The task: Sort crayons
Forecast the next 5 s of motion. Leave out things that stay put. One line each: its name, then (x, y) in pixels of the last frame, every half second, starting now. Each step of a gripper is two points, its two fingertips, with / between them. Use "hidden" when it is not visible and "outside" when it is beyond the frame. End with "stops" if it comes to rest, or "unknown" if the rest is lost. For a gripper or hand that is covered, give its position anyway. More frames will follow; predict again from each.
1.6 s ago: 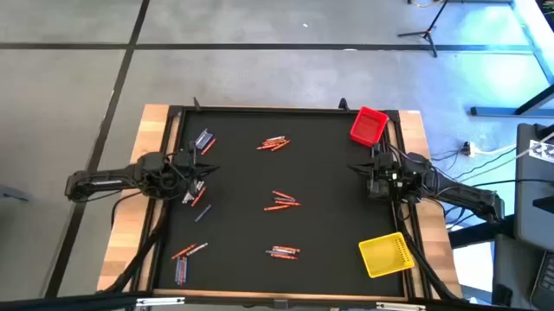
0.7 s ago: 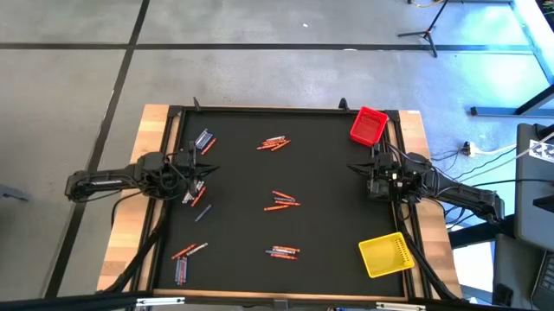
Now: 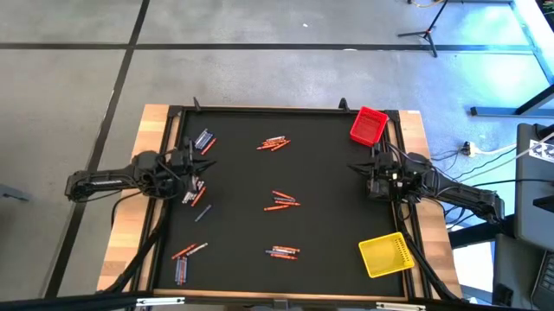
orange crayon: (209, 146) (209, 146) (209, 146) (209, 146) (209, 146) (209, 146) (209, 146) (209, 146) (219, 145) (237, 144) (255, 143)
left gripper: (217, 162)/(217, 162) (218, 152)/(218, 152) (218, 143)/(218, 143) (210, 133)/(217, 143) (207, 136)/(215, 146) (204, 140)/(214, 148) (203, 142)/(212, 149) (204, 143)/(211, 149) (216, 143)/(221, 148) (235, 143)/(239, 147) (255, 143)/(256, 146)
right gripper: (347, 166)/(347, 166) (345, 156)/(345, 155) (342, 147)/(343, 145) (345, 145)/(348, 131) (330, 140)/(333, 130) (315, 136)/(318, 128) (309, 134)/(313, 128) (309, 134)/(313, 128) (308, 137)/(311, 130) (307, 141)/(310, 132) (306, 145)/(308, 135)

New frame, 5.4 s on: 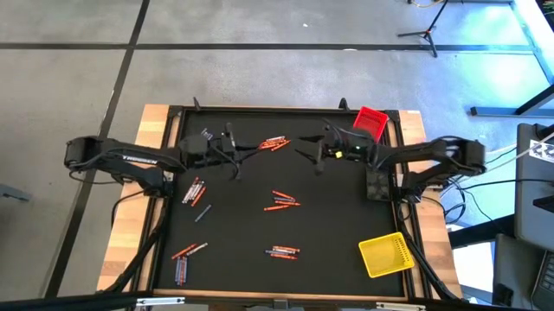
orange crayon: (262, 147) (267, 155) (267, 161) (267, 162) (275, 156) (314, 126) hidden hidden hidden hidden hidden
left gripper: (262, 148)/(262, 150) (267, 155)/(267, 158) (268, 161)/(268, 163) (268, 161)/(268, 163) (268, 159)/(268, 164) (267, 154)/(267, 161) (267, 154)/(267, 161) (267, 154)/(267, 161) (267, 154)/(267, 161) (265, 152)/(266, 159) (258, 144)/(260, 150)
right gripper: (293, 149)/(297, 137) (269, 162)/(270, 153) (267, 167)/(268, 156) (264, 164)/(264, 161) (272, 157)/(272, 155) (312, 127)/(313, 124) (351, 126)/(353, 124) (362, 130)/(364, 128) (363, 133)/(366, 130) (355, 134)/(362, 128) (328, 132)/(332, 125)

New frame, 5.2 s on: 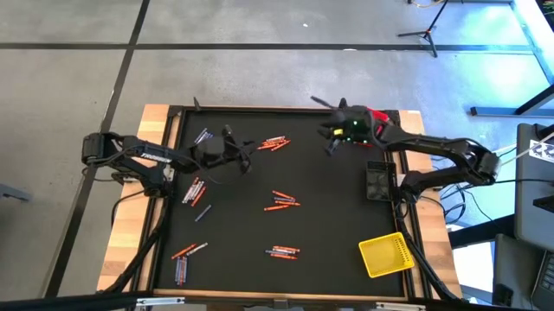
orange crayon: (280, 145) (280, 145) (280, 145) (280, 145) (281, 143) (287, 143) (291, 145) (290, 146) (294, 144) (315, 135) (336, 125)
orange crayon: (273, 142) (273, 142) (273, 142) (273, 142) (271, 135) (270, 129) stops
orange crayon: (274, 143) (274, 143) (274, 143) (274, 143) (272, 139) (272, 134) stops
white crayon: (275, 138) (275, 138) (275, 138) (275, 138) (273, 132) (270, 126) stops
right gripper: (317, 131)/(320, 124) (294, 133)/(297, 126) (290, 139)/(290, 130) (285, 144)/(284, 134) (285, 145)/(283, 136) (291, 145)/(289, 136) (295, 145)/(293, 136) (291, 146)/(291, 138) (297, 147)/(298, 142) (317, 137)/(318, 133) (337, 128)/(339, 124)

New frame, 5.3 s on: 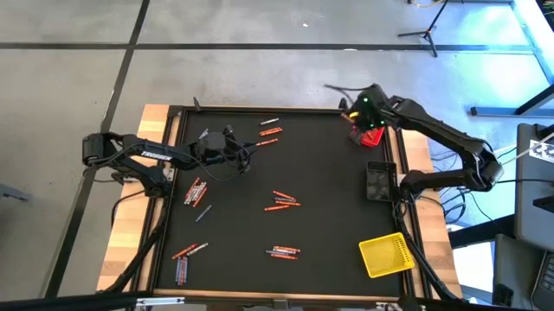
orange crayon: (349, 119) (356, 122) (361, 125) (361, 131) hidden (361, 133) stops
orange crayon: (267, 143) (267, 143) (267, 143) (267, 143) (267, 143) (267, 143) (267, 143) (267, 143) (270, 147) (276, 154) (278, 162)
left gripper: (257, 143)/(259, 149) (257, 143)/(259, 149) (257, 143)/(259, 149) (257, 143)/(259, 149) (257, 143)/(259, 149) (261, 143)/(263, 149) (261, 141)/(263, 148) (261, 142)/(262, 147) (263, 147)/(264, 150) (270, 154)/(270, 157) (273, 162)/(273, 165)
right gripper: (350, 122)/(351, 119) (356, 124)/(358, 122) (358, 127)/(360, 124) (341, 129)/(344, 124) (314, 141)/(316, 132) (298, 149)/(299, 140) (290, 151)/(292, 143) (290, 152)/(292, 144) (293, 153)/(295, 144) (300, 153)/(302, 144) (287, 163)/(288, 154)

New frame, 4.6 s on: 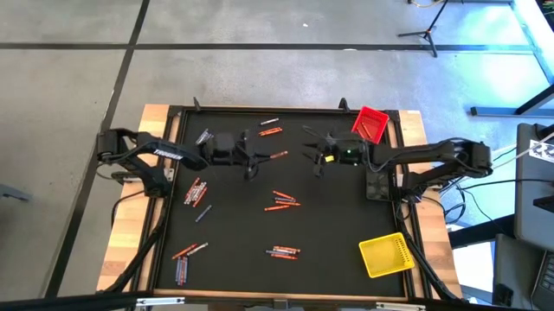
orange crayon: (277, 155) (278, 163) (280, 165) (294, 152) (308, 138) (335, 133) (365, 131) (368, 130) (369, 128) hidden (369, 126)
left gripper: (271, 155)/(272, 159) (273, 163)/(273, 165) (274, 165)/(274, 168) (272, 160)/(272, 165) (270, 154)/(270, 163) (270, 153)/(267, 163) (270, 154)/(265, 164) (270, 154)/(265, 164) (270, 154)/(265, 164) (270, 151)/(263, 162) (265, 145)/(262, 156)
right gripper: (301, 153)/(303, 144) (286, 165)/(288, 155) (285, 173)/(284, 162) (296, 157)/(297, 150) (308, 141)/(309, 137) (333, 134)/(335, 131) (362, 130)/(364, 127) (364, 132)/(369, 129) (356, 132)/(363, 126) (332, 134)/(334, 123) (310, 144)/(312, 133)

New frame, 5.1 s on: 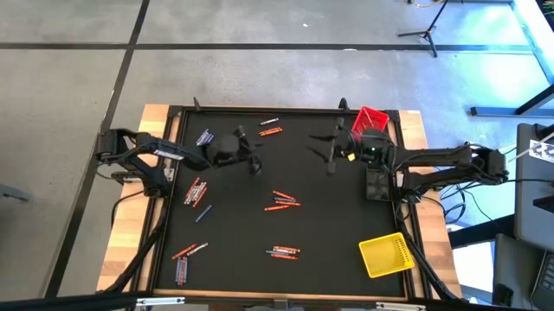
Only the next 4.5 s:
orange crayon: (269, 130) (269, 130) (269, 130) (269, 130) (269, 130) (269, 130) (271, 129) (277, 139) (279, 155) (279, 162)
left gripper: (264, 143)/(262, 155) (263, 139)/(263, 148) (263, 134)/(265, 142) (262, 129)/(266, 136) (262, 130)/(264, 135) (262, 130)/(263, 134) (264, 129)/(265, 133) (270, 139)/(271, 142) (273, 155)/(273, 157) (274, 161)/(274, 163)
right gripper: (306, 147)/(308, 136) (306, 148)/(308, 137) (306, 149)/(308, 138) (306, 150)/(307, 139) (306, 150)/(307, 139) (306, 150)/(307, 139) (306, 150)/(307, 139) (306, 150)/(308, 138) (296, 158)/(298, 142) (283, 168)/(284, 150)

